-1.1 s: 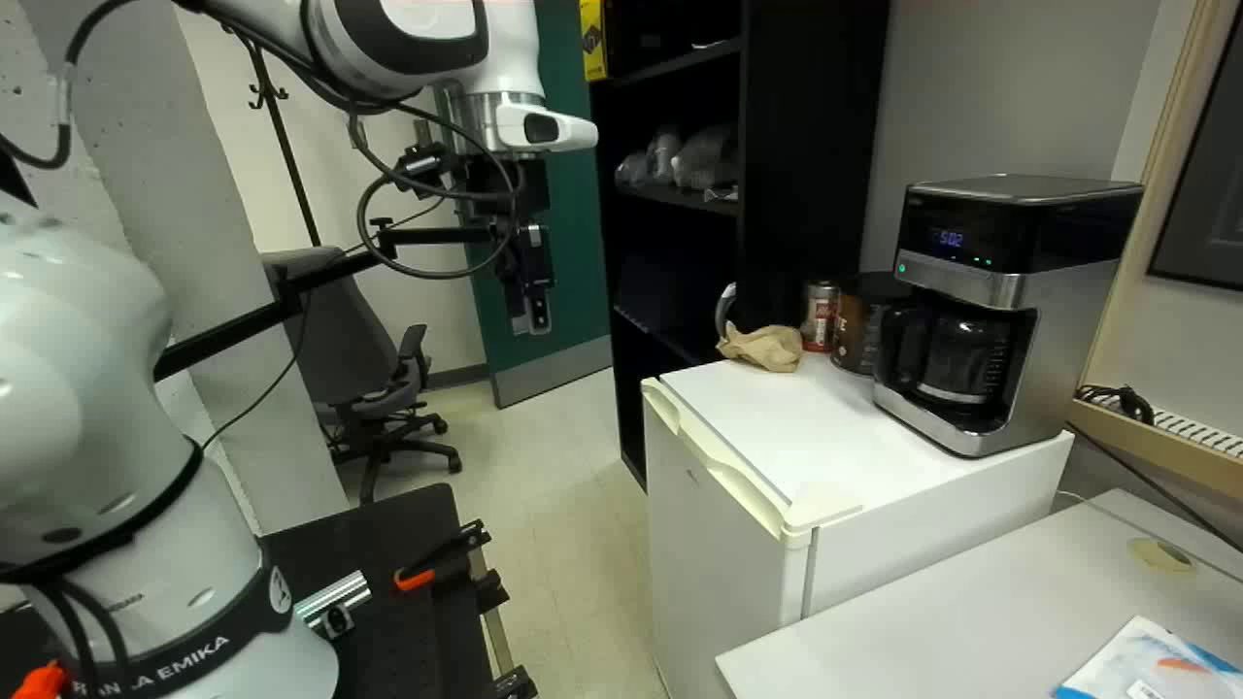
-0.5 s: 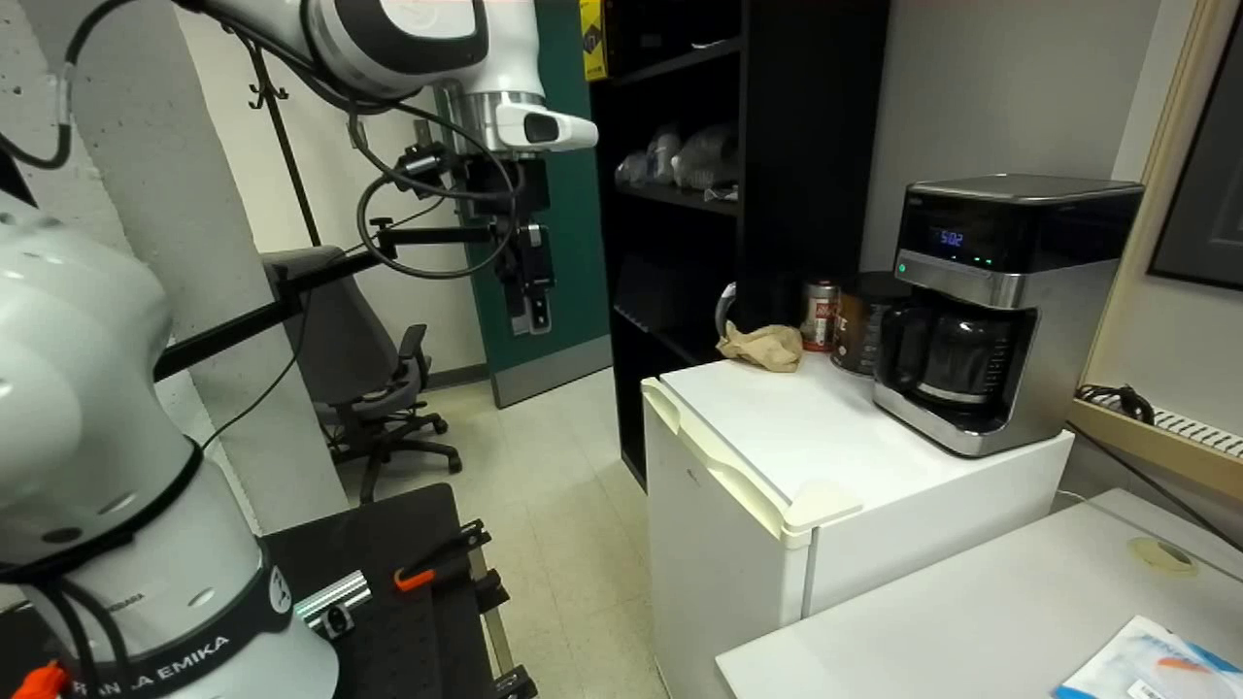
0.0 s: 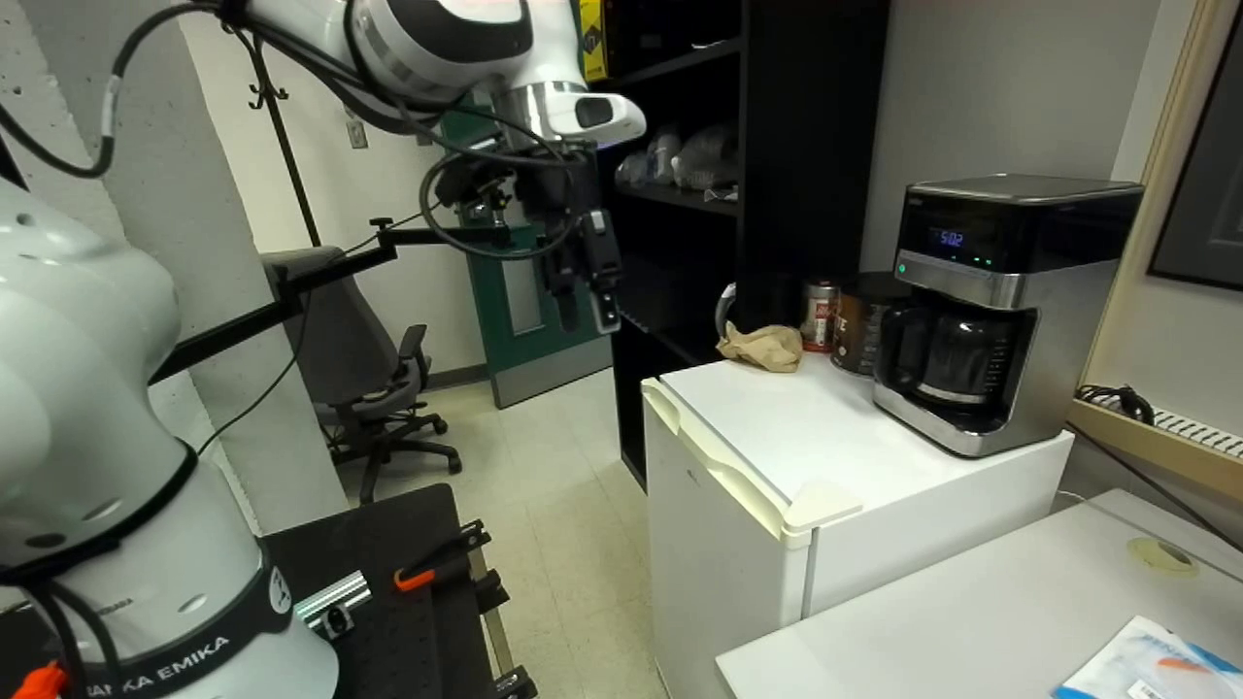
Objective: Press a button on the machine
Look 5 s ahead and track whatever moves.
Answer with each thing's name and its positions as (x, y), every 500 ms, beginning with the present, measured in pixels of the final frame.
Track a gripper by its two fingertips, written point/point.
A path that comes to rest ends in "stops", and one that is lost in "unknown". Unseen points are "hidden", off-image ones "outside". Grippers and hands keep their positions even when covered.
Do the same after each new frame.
gripper: (607, 331)/(575, 329) (791, 306)/(735, 327) (881, 308)/(864, 315) (919, 292)/(918, 293) (954, 278)/(953, 278) (967, 280)/(966, 280) (971, 279)/(970, 280) (976, 280)/(975, 281) stops

